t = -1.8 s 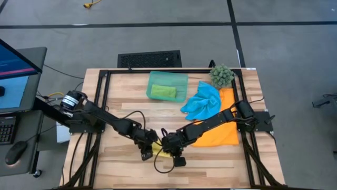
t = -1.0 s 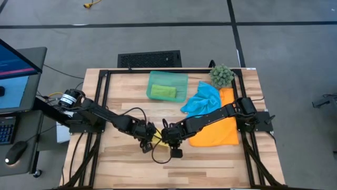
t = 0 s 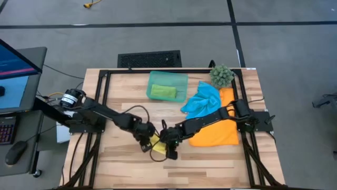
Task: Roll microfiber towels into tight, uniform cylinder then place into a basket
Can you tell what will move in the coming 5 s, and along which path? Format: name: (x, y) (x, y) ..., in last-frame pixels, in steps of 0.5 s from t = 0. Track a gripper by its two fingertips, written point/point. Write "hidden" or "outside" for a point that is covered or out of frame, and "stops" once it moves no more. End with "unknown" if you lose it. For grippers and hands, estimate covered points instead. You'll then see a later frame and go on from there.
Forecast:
robot's left gripper: (146, 144)/(146, 144) (148, 138)/(148, 138) (147, 135)/(148, 139) (146, 136)/(146, 142) (152, 146)/(150, 152) (152, 143)/(151, 149) (152, 144)/(151, 149) (152, 144)/(152, 150) (156, 147)/(157, 152) stops
robot's right gripper: (168, 153)/(168, 153) (167, 154)/(167, 154) (169, 153)/(169, 153) (169, 154)/(169, 153) (169, 153)/(169, 153) (169, 154)/(169, 153) (170, 154)/(170, 151) (180, 150)/(179, 147) (174, 156)/(173, 153) (176, 155)/(173, 149) (175, 152)/(173, 146)

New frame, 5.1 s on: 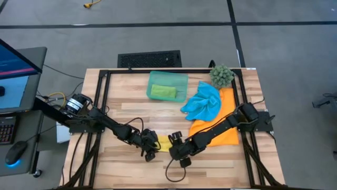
yellow towel: (164, 144) (163, 144) (162, 144) (162, 144) (162, 144) (162, 143) (162, 143) (162, 143) (162, 144) (162, 150) (160, 152)
robot's left gripper: (156, 147)/(157, 152) (156, 147)/(156, 153) (155, 150)/(154, 156) (154, 147)/(153, 153) (154, 144)/(153, 149) (154, 145)/(152, 150) (154, 146)/(153, 151) (155, 142)/(153, 148) (154, 141)/(153, 146) (150, 156)/(150, 156) (147, 157)/(147, 157)
robot's right gripper: (175, 152)/(173, 146) (175, 149)/(174, 146) (174, 149)/(174, 148) (174, 149)/(174, 149) (174, 149)/(174, 149) (174, 150)/(174, 149) (174, 150)/(174, 149) (174, 150)/(174, 149) (174, 151)/(173, 150) (173, 159)/(172, 158) (171, 162)/(171, 162)

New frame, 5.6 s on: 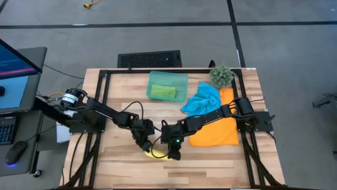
yellow towel: (158, 154) (156, 152) (154, 151) (151, 149) (149, 147) (149, 147) (149, 147) (149, 147) (149, 146) (149, 145) (152, 143)
robot's left gripper: (146, 152)/(146, 153) (144, 149)/(144, 149) (142, 147)/(143, 147) (138, 144)/(139, 145) (139, 144)/(139, 145) (139, 145)/(139, 145) (138, 145)/(139, 145) (138, 145)/(139, 145) (138, 145)/(139, 145) (138, 144)/(140, 146) (141, 135)/(142, 138)
robot's right gripper: (172, 163)/(172, 163) (169, 163)/(169, 162) (167, 163)/(167, 162) (170, 162)/(171, 159) (164, 163)/(163, 159) (158, 152)/(156, 148) (157, 155)/(154, 147) (158, 152)/(155, 144) (159, 149)/(158, 143) (159, 147)/(159, 145) (160, 148)/(160, 146)

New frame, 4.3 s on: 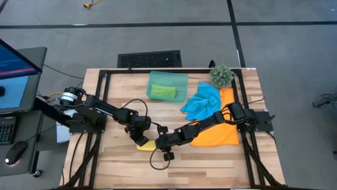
yellow towel: (149, 146) (150, 145) (154, 139) (155, 131) (154, 114) (157, 90) (164, 78) (165, 77) (163, 78) (162, 81) (162, 82)
robot's left gripper: (138, 144)/(139, 146) (140, 141)/(141, 144) (136, 129)/(137, 132) (138, 134)/(139, 137) (140, 131)/(140, 134) (140, 130)/(141, 134) (141, 126)/(142, 129) (141, 122)/(142, 125) stops
robot's right gripper: (160, 148)/(159, 144) (160, 148)/(159, 146) (163, 144)/(162, 142) (164, 133)/(164, 131) (163, 120)/(163, 118) (165, 91)/(165, 90) (171, 78)/(170, 77) (171, 75)/(171, 74) (169, 76)/(168, 75) (171, 79)/(170, 78) (171, 84)/(169, 82)

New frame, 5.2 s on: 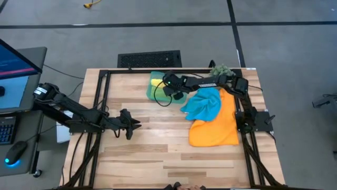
robot's left gripper: (141, 123)/(142, 125) (141, 123)/(142, 126) (141, 120)/(142, 123) (144, 116)/(145, 119) (146, 117)/(146, 120) (147, 116)/(147, 119) (147, 114)/(148, 118) (147, 111)/(148, 114) (147, 111)/(148, 115) (147, 107)/(148, 110) (147, 108)/(148, 111)
robot's right gripper: (169, 85)/(168, 82) (170, 85)/(168, 78) (178, 87)/(179, 81) (188, 104)/(188, 100) (192, 116)/(194, 112) (195, 115)/(197, 112) (195, 113)/(198, 110) (192, 114)/(195, 111) (190, 115)/(192, 112) (186, 123)/(187, 119) (183, 117)/(187, 111)

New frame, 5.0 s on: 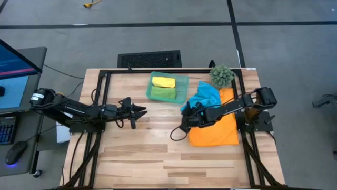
blue towel: (203, 103) (202, 102) (201, 101) (201, 101) (189, 106) (164, 114) (148, 110) (144, 117) (144, 118) (146, 122) (148, 122)
robot's left gripper: (147, 108)/(148, 111) (147, 108)/(148, 111) (147, 108)/(148, 111) (147, 108)/(148, 111) (146, 109)/(147, 112) (139, 112)/(139, 115) (138, 113)/(138, 116) (137, 113)/(137, 117) (137, 113)/(137, 117) (132, 116)/(133, 120) (131, 111)/(132, 115)
robot's right gripper: (183, 117)/(187, 111) (190, 113)/(195, 109) (187, 114)/(192, 111) (190, 114)/(191, 114) (179, 118)/(179, 117) (159, 108)/(159, 108) (141, 112)/(141, 111) (139, 121)/(140, 116) (149, 120)/(149, 111) (177, 130)/(178, 121) (192, 135)/(194, 126)

